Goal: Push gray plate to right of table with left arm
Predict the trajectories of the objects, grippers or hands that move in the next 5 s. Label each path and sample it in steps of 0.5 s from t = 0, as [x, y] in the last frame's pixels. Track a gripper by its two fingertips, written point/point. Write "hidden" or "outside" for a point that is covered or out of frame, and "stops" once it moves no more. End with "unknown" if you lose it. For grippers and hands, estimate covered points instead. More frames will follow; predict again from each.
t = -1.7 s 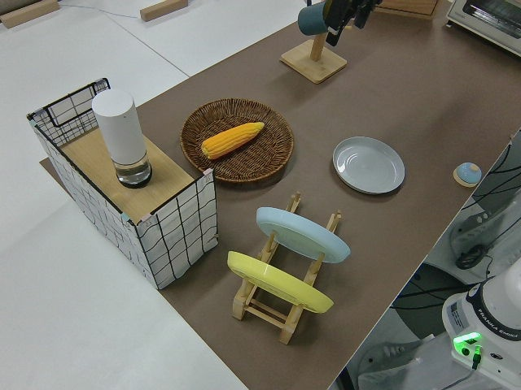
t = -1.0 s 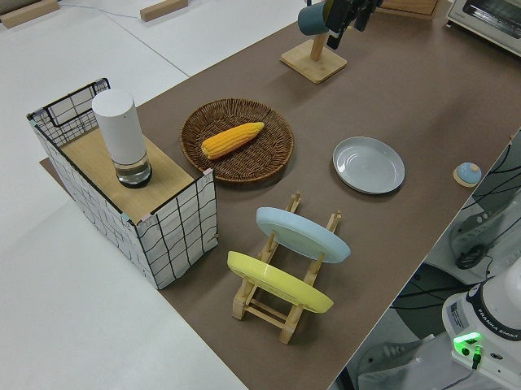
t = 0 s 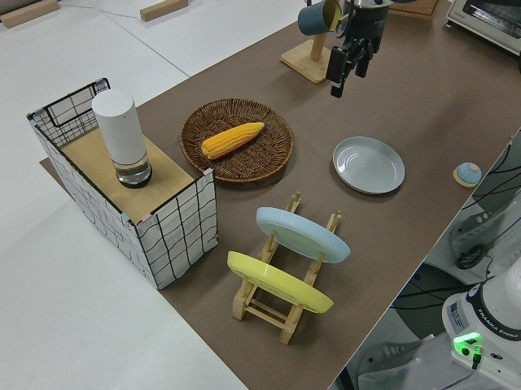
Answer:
gray plate: [369, 165] [369, 165] [369, 165] [369, 165] [369, 165] [369, 165] [370, 164] [371, 164] [374, 160] [382, 150] [388, 143]
black robot gripper: [337, 96]/[361, 76] [335, 120]/[357, 100] [338, 148]/[358, 127] [347, 181]/[365, 159] [352, 197]/[369, 175] [353, 197]/[368, 178] [355, 193]/[365, 179] [357, 189]/[363, 181] [361, 183]/[364, 180] [372, 173]/[374, 170] [380, 166]/[383, 163]

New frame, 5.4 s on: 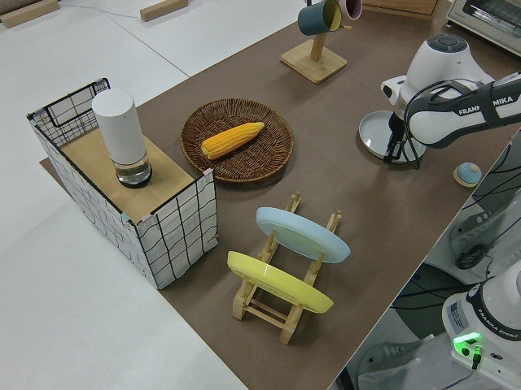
gray plate: [393, 137] [405, 126] [417, 117] [428, 108] [434, 104] stops
black robot gripper: [387, 161]/[389, 158] [401, 150]/[404, 147] [413, 139]/[415, 136] [423, 129]/[426, 126] [428, 125]/[430, 121] [428, 126]/[435, 117] [425, 128]/[438, 110] [418, 125]/[432, 104] [411, 122]/[427, 98] [391, 105]/[409, 81] [368, 85]/[390, 63]

